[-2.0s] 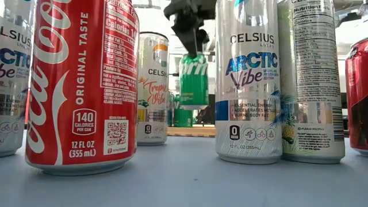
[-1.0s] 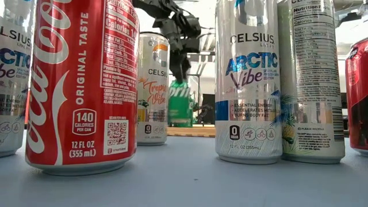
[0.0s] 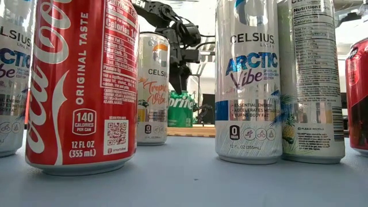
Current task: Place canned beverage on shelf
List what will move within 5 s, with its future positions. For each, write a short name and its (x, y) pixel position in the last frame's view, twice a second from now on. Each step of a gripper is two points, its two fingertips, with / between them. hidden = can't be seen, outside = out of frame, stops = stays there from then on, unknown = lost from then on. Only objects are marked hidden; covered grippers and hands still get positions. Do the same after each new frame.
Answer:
robot's left gripper: (188, 88)/(184, 87) (187, 88)/(185, 86) (189, 86)/(187, 85) (194, 50)/(193, 46) outside outside outside outside outside outside outside
robot's right gripper: (269, 47)/(273, 53) (267, 46)/(271, 53) (267, 46)/(272, 53) (243, 48)/(251, 54) (217, 56)/(222, 62) outside/(346, 19) outside outside outside outside outside

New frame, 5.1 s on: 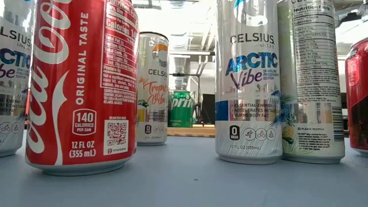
green Sprite can: hidden hidden (351, 36) hidden (212, 98) (198, 100) (191, 102) (183, 105) stops
robot's left gripper: outside outside outside outside outside outside outside outside (202, 7)/outside (202, 37)/(198, 21) (199, 49)/(196, 40)
robot's right gripper: outside outside (355, 32)/(338, 41) (261, 61)/(256, 67) (219, 87)/(213, 91) (204, 85)/(198, 90) (208, 61)/(201, 72) outside/(263, 5) outside outside outside

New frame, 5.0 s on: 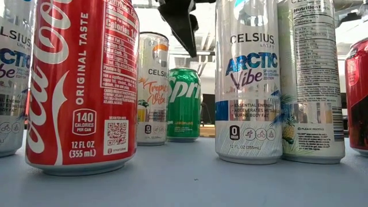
green Sprite can: (183, 105) (183, 105) (183, 105) (183, 105) (183, 105) (183, 105) (183, 105) (183, 105) (183, 105) (177, 105) (172, 105)
robot's left gripper: (199, 49)/(196, 40) (198, 52)/(195, 40) (195, 57)/(191, 44) (195, 58)/(188, 42) (195, 62)/(188, 48) (196, 65)/(188, 54) (196, 70)/(189, 60) (195, 77)/(190, 68) (189, 78)/(185, 70) (191, 68)/(188, 61) (203, 50)/(199, 41)

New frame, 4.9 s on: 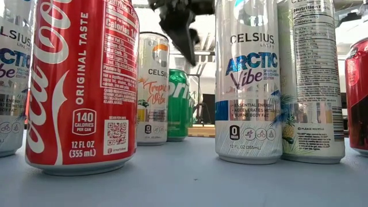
green Sprite can: (172, 105) (172, 105) (172, 105) (172, 105) (172, 105) (163, 101) (179, 89) (177, 95) (175, 104) stops
robot's left gripper: (199, 56)/(196, 49) (192, 57)/(179, 43) (182, 71)/(169, 58) (187, 74)/(176, 63) (181, 83)/(172, 71) (180, 75)/(174, 65) (191, 64)/(185, 57) (188, 74)/(181, 71) (183, 87)/(176, 84) (186, 89)/(179, 88) (186, 90)/(177, 89)

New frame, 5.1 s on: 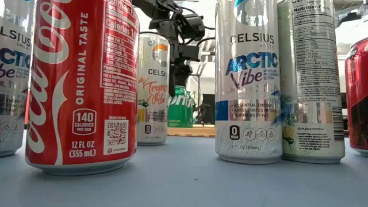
green Sprite can: (181, 109) (181, 109) (181, 109) (181, 109) (181, 109) (185, 109) (190, 109) (190, 109) (190, 109) (187, 109) (184, 109)
robot's left gripper: (186, 90)/(177, 89) (185, 83)/(177, 84) (187, 62)/(186, 50) (186, 87)/(185, 87) (182, 100)/(182, 100) (180, 101)/(180, 101) (171, 93)/(171, 93) (167, 4)/(167, 4) outside outside outside
robot's right gripper: outside outside outside outside outside outside outside (237, 35)/(243, 37) (212, 72)/(213, 72) (203, 104)/(203, 104) (196, 110)/(196, 110)

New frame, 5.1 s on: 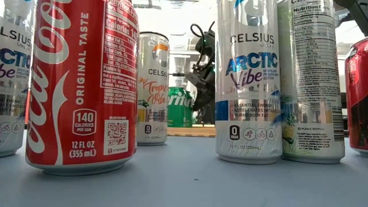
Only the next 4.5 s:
robot's right gripper: (194, 108)/(194, 108) (196, 99)/(196, 99) (189, 64)/(189, 64) (176, 100)/(176, 100) (183, 108)/(183, 108) (193, 98)/(193, 98) (192, 98)/(192, 98) (190, 95)/(190, 95) (198, 110)/(198, 110) (197, 112)/(197, 112)

